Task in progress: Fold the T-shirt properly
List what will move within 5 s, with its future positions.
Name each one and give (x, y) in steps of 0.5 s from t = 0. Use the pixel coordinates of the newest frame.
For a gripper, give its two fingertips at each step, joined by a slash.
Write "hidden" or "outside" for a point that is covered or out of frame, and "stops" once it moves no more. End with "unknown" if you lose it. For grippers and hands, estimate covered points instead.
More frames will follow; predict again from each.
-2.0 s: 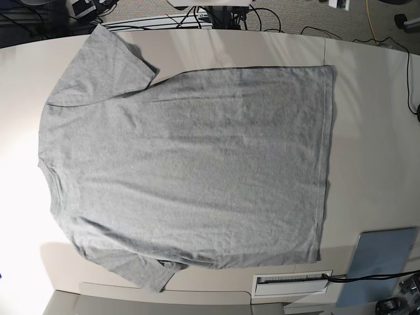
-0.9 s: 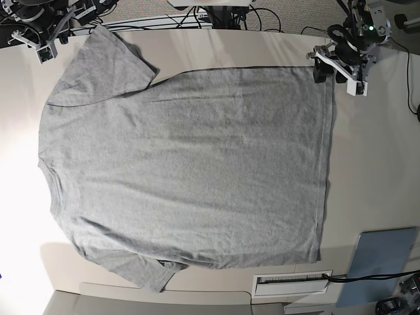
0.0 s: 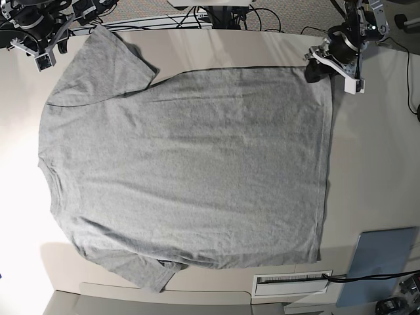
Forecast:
grey T-shirt: (184, 162) (185, 161) (185, 161) (185, 161) (185, 161) (185, 161) (183, 160) (178, 161) (175, 173) (173, 179) (172, 181)
robot's left gripper: (321, 81)/(311, 82) (323, 83)/(322, 83) (320, 80)/(319, 80) (319, 80)/(318, 80) (317, 80)/(316, 80) (317, 80)/(316, 80) (317, 80)/(316, 80) (331, 79)/(329, 79) (335, 112)/(334, 112) (329, 140)/(328, 141) (318, 160)/(316, 161)
robot's right gripper: (66, 42)/(55, 46) (57, 44)/(46, 47) (50, 47)/(41, 46) (66, 59)/(58, 57) (86, 60)/(76, 56) (85, 71)/(76, 68) (79, 72)/(78, 72) (47, 56)/(46, 56) (30, 103)/(30, 103) (49, 149)/(48, 149) (46, 154)/(45, 154)

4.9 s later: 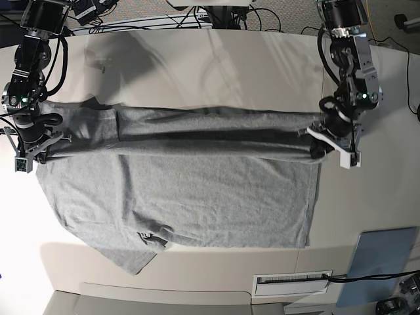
grey T-shirt: (172, 181) (172, 182) (172, 181) (172, 181) (170, 178) (169, 165) (172, 145) (175, 125) (176, 116) stops
robot's left gripper: (317, 159)/(316, 159) (319, 168)/(318, 168) (323, 172)/(303, 172) (292, 147)/(292, 147) (293, 144)/(293, 144) (294, 97)/(294, 97) (301, 53)/(301, 53) (303, 55)/(302, 55) (322, 127)/(303, 123) (327, 174)/(310, 174) (321, 174)/(305, 175)
robot's right gripper: (47, 153)/(46, 153) (44, 158)/(43, 157) (60, 160)/(45, 160) (49, 134)/(48, 134) (57, 127)/(57, 127) (47, 94)/(47, 94) (43, 68)/(43, 68) (33, 69)/(33, 69) (29, 123)/(13, 123) (35, 136)/(18, 136) (38, 131)/(22, 131)

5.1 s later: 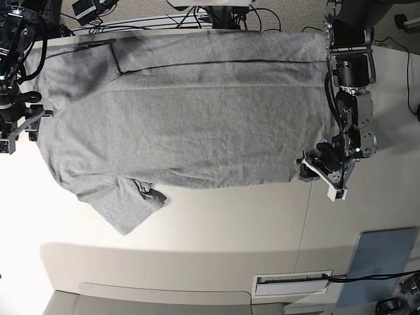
grey T-shirt: (176, 116) (176, 116) (176, 116) (176, 116) (175, 116) (175, 116) (175, 116) (175, 117) (175, 122) (175, 107) (176, 95)
robot's left gripper: (318, 174)/(303, 175) (311, 173)/(310, 173) (310, 173)/(309, 173) (311, 172)/(310, 172) (311, 173)/(310, 173) (311, 175)/(310, 175) (311, 173)/(310, 173) (311, 173)/(310, 173) (312, 184)/(310, 184) (308, 156)/(306, 156) (322, 135)/(321, 135)
robot's right gripper: (39, 132)/(23, 132) (57, 162)/(41, 163) (77, 197)/(62, 199) (88, 185)/(76, 189) (72, 184)/(71, 184) (53, 197)/(49, 197) (84, 191)/(71, 195) (80, 187)/(80, 187) (61, 204)/(60, 204) (37, 167)/(36, 167) (30, 122)/(29, 122)

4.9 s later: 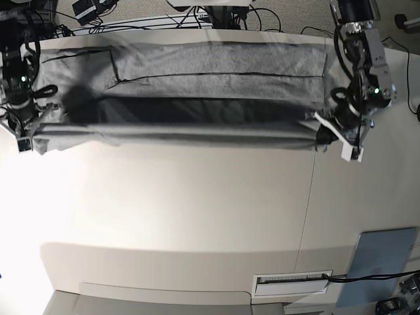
grey T-shirt: (176, 96) (176, 90) (177, 87) (179, 85) (180, 84) (180, 84) (180, 84) (180, 83) (180, 84) (165, 85) (157, 86)
robot's left gripper: (322, 142)/(321, 142) (321, 121)/(319, 121) (321, 113)/(320, 113) (327, 119)/(326, 119) (326, 106)/(325, 105) (341, 101)/(318, 97) (327, 95)/(314, 97) (315, 92)/(312, 92) (336, 103)/(332, 103) (217, 96)/(214, 96) (180, 105)/(177, 104)
robot's right gripper: (29, 131)/(29, 131) (36, 99)/(35, 99) (34, 91)/(33, 91) (31, 87)/(31, 87) (31, 86)/(31, 87) (31, 88)/(31, 88) (31, 89)/(30, 89) (31, 93)/(31, 93) (31, 97)/(31, 97) stops

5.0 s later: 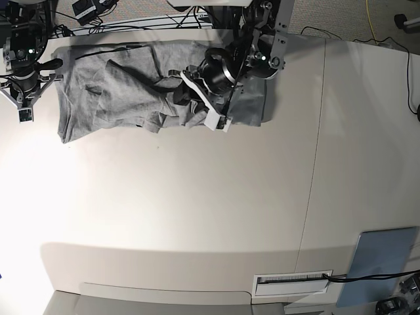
grey T-shirt: (157, 86) (156, 87) (156, 87) (156, 87) (156, 87) (156, 87) (156, 87) (156, 87) (153, 88) (124, 93) (136, 94)
robot's left gripper: (180, 105)/(177, 104) (173, 114)/(154, 106) (173, 115)/(155, 103) (173, 113)/(155, 102) (173, 113)/(155, 102) (174, 113)/(156, 102) (178, 114)/(159, 103) (178, 114)/(159, 103) (178, 114)/(159, 103) (187, 111)/(168, 99) (232, 97)/(212, 88)
robot's right gripper: (31, 98)/(30, 98) (30, 101)/(30, 101) (22, 103)/(15, 105) (51, 106)/(39, 108) (65, 89)/(56, 89) (59, 90)/(50, 90) (57, 100)/(43, 100) (87, 88)/(73, 90) (85, 88)/(84, 89) (40, 107)/(38, 107) (111, 114)/(109, 115)

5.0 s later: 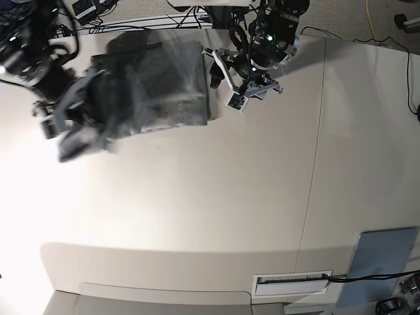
grey T-shirt: (136, 94) (161, 90) (163, 87) (163, 87) (163, 87) (163, 87) (163, 85) (175, 84) (187, 82) (198, 81) (206, 79)
robot's left gripper: (232, 97)/(212, 88) (222, 95)/(204, 85) (223, 95)/(204, 85) (238, 100)/(219, 91) (206, 71)/(188, 62) (197, 80)/(179, 73) (196, 67)/(184, 63) (225, 75)/(223, 74) (233, 78)/(230, 77) (254, 65)/(252, 63) (267, 75)/(265, 74)
robot's right gripper: (111, 114)/(109, 115) (187, 86)/(185, 88) (214, 73)/(200, 86) (125, 124)/(107, 130) (41, 135)/(24, 134) (42, 134)/(24, 133) stops

